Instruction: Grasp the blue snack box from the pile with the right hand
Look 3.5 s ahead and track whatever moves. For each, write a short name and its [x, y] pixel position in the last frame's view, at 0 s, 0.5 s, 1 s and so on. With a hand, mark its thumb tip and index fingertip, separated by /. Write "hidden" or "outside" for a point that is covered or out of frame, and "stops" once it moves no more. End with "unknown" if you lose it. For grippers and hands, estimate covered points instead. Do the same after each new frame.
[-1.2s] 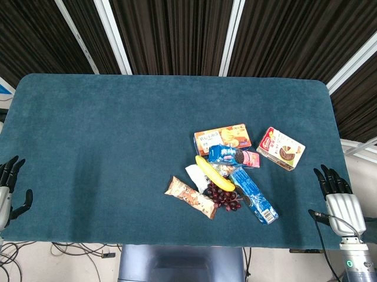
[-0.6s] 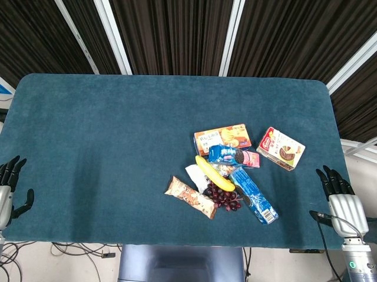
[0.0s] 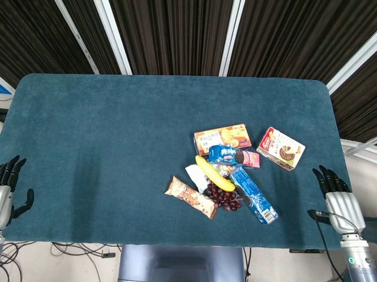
blue and pink Oreo box: [234, 156] [234, 156] [234, 156] [234, 156] [234, 157] [236, 157] [240, 155] [247, 155]
right robot hand: [307, 211]/[313, 169] [283, 193]/[282, 150] [253, 180]/[247, 138] [235, 178]/[229, 138] [228, 175]/[223, 140] [227, 168]/[225, 145] [229, 167]/[228, 144] [235, 169]/[232, 143]

